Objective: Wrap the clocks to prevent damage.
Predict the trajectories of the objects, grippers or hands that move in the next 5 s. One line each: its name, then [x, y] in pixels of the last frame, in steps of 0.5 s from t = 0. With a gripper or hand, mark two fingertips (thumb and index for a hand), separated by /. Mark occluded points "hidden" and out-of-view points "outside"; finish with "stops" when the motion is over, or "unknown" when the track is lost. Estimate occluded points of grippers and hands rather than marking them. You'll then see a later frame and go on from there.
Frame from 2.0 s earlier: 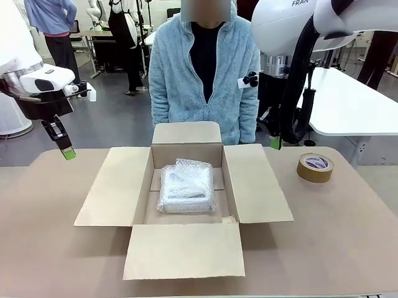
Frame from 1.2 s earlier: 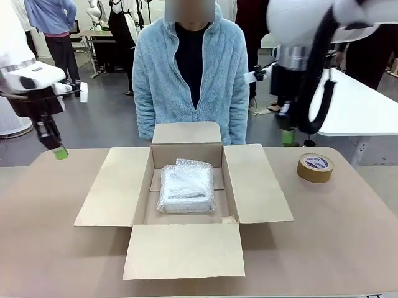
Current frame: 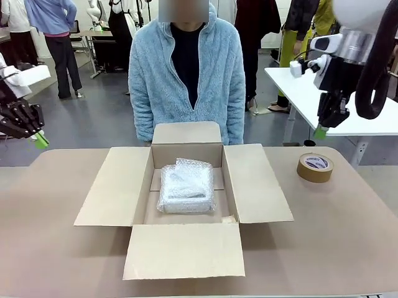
hand on the left: outside outside outside outside outside [151, 153]/[148, 160] [151, 153]/[148, 160] [157, 147]/[153, 156] [157, 134]/[159, 137] [156, 143]/[160, 144] [156, 166]/[159, 171]
hand on the right: outside outside outside outside outside [216, 126]/[215, 137] [215, 121]/[213, 127] [193, 140]/[201, 150] [186, 145]/[198, 160] [185, 146]/[198, 162] [185, 148]/[197, 164]
robot's left gripper: [43, 148]/[44, 148] [55, 149]/[55, 149] [58, 153]/[58, 153] [57, 166]/[57, 166] [57, 167]/[57, 167] [57, 171]/[57, 171] stops
robot's right gripper: [320, 138]/[320, 139] [309, 143]/[310, 143] [322, 155]/[322, 155] [315, 151]/[315, 151] [315, 151]/[316, 151] [320, 155]/[320, 155] stops

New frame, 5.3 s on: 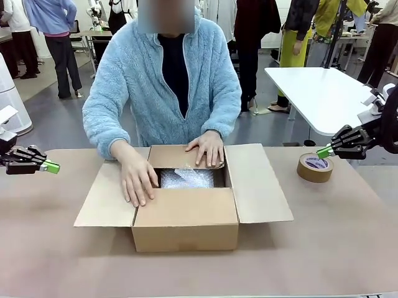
hand on the left: [155, 181]/[157, 186] [152, 165]/[153, 173] [147, 144]/[147, 156] [155, 134]/[153, 142] [156, 145]/[154, 153] outside outside outside outside [146, 152]/[144, 159] [146, 152]/[144, 159]
hand on the right: [185, 150]/[197, 165] [190, 160]/[207, 176] [196, 171]/[220, 192] [197, 170]/[219, 194] [198, 172]/[219, 195] [199, 173]/[219, 195] [199, 173]/[219, 195] [199, 173]/[218, 195] [199, 173]/[217, 195] stops
robot's left gripper: [58, 171]/[58, 171] [58, 171]/[58, 171] [58, 171]/[58, 171] [58, 171]/[58, 171] [71, 178]/[71, 178] [104, 191]/[104, 191] [107, 193]/[107, 193] [110, 188]/[110, 188] [128, 177]/[128, 177] [154, 173]/[154, 173] [162, 182]/[162, 182]

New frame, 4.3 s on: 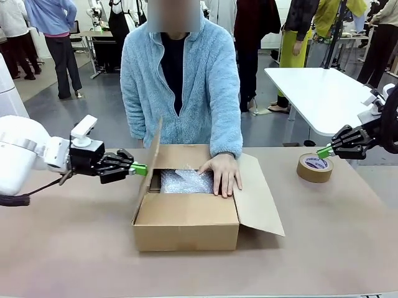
hand on the left: [146, 152]/[144, 159] [146, 152]/[144, 159] [146, 152]/[144, 159] [146, 152]/[144, 159] [146, 152]/[144, 159] [148, 153]/[145, 159] [149, 153]/[147, 160] [154, 151]/[152, 158] [160, 147]/[158, 155] [164, 145]/[162, 153] [167, 143]/[165, 151]
hand on the right: [198, 173]/[216, 195] [197, 174]/[215, 195] [197, 173]/[214, 194] [199, 143]/[208, 156] outside outside outside outside [274, 138]/[283, 143] [299, 147]/[310, 155] [308, 156]/[318, 161]
robot's left gripper: [146, 172]/[146, 171] [160, 180]/[160, 180] stops
robot's right gripper: [319, 156]/[319, 156] [319, 156]/[319, 156] [319, 156]/[319, 156] [319, 156]/[319, 156] [319, 156]/[319, 156] [318, 156]/[318, 156] [303, 177]/[303, 178] [285, 195]/[285, 196] [271, 187]/[271, 187] [258, 173]/[258, 173] [234, 167]/[234, 167]

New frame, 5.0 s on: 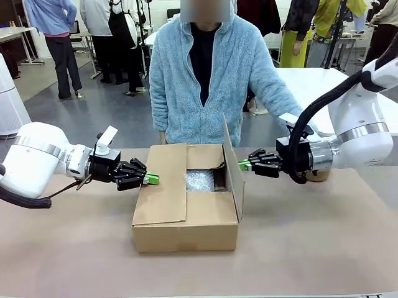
brown tape roll: [315, 168] [253, 139] [215, 125] [195, 119] [192, 120] [186, 123] [186, 131] [185, 141] [184, 148] [184, 150] [184, 151]
hand on the left: [167, 143]/[165, 151] [195, 120]/[196, 138] [199, 114]/[202, 133] [187, 119]/[192, 132] [177, 104]/[177, 119] [187, 109]/[187, 116] [185, 136]/[187, 145] [182, 179]/[184, 188] [182, 211]/[183, 222] [185, 229]/[185, 243] [204, 221]/[190, 235]
hand on the right: [308, 156]/[318, 161] [257, 133]/[260, 143] [225, 116]/[225, 127] [206, 101]/[205, 112] [195, 103]/[196, 113] [187, 104]/[190, 114] [183, 113]/[191, 122] [181, 123]/[192, 133] [181, 130]/[193, 140] [181, 132]/[193, 143] [181, 134]/[194, 146]
robot's right gripper: [234, 167]/[234, 167] [220, 183]/[220, 183] [217, 188]/[217, 189] [216, 185]/[216, 185] stops

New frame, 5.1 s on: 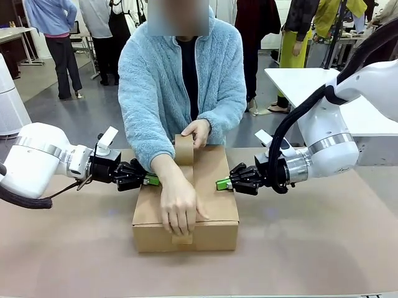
brown tape roll: [184, 151] [184, 149] [184, 140] [184, 140] [185, 140] [185, 144] [186, 147] [195, 143] [211, 135] hidden hidden
hand on the left: [208, 218]/[191, 232] [208, 221]/[191, 241] [208, 220]/[191, 241] [208, 218]/[191, 240] [208, 216]/[191, 240] [208, 213]/[195, 241] [206, 178]/[205, 199] [200, 152]/[206, 163] [195, 146]/[202, 150] [178, 137]/[185, 143] [168, 143]/[165, 152]
hand on the right: [182, 134]/[194, 147] [178, 130]/[191, 141] [182, 123]/[191, 132] [182, 125]/[191, 134] [183, 128]/[191, 136] [183, 134]/[192, 141] [184, 137]/[193, 143] [194, 133]/[202, 139] [210, 125]/[216, 132] [266, 130]/[274, 134] [285, 146]/[294, 151]

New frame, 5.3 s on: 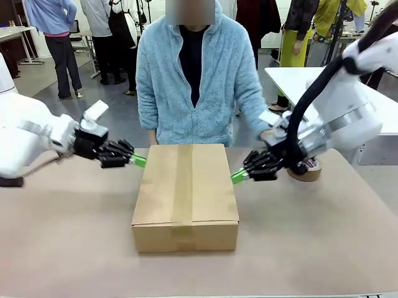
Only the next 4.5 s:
cardboard box: [185, 197] [185, 197] [185, 197] [185, 197] [185, 197] [183, 190] [180, 152] [232, 125] [279, 96] [300, 83]
hand on the left: [158, 143]/[155, 152] [150, 148]/[147, 156] [150, 147]/[147, 155] [149, 147]/[144, 170] [146, 150]/[147, 172] [150, 138]/[145, 159] [154, 111]/[146, 129] [185, 97]/[187, 110] [228, 82]/[239, 91] [264, 78]/[280, 85]
hand on the right: [274, 143]/[282, 151] outside [223, 149]/[228, 158] [226, 146]/[230, 167] [221, 143]/[227, 168] [217, 135]/[226, 157] [213, 112]/[221, 129] [236, 95]/[242, 107] [254, 76]/[264, 81] [263, 69]/[273, 73]
robot's left gripper: [146, 163]/[146, 163] [99, 132]/[99, 132] [72, 126]/[73, 126] [75, 132]/[79, 128] [67, 135]/[82, 123] [65, 136]/[82, 122] [62, 136]/[81, 120] [62, 136]/[80, 121] [50, 128]/[64, 114] [33, 120]/[43, 107]
robot's right gripper: [233, 179]/[233, 180] [273, 136]/[274, 136] [281, 123]/[281, 124] [279, 119]/[284, 128] [282, 117]/[288, 128] [285, 114]/[294, 130] [285, 115]/[295, 131] [286, 114]/[296, 130] [318, 104]/[325, 115] [338, 107]/[346, 117]

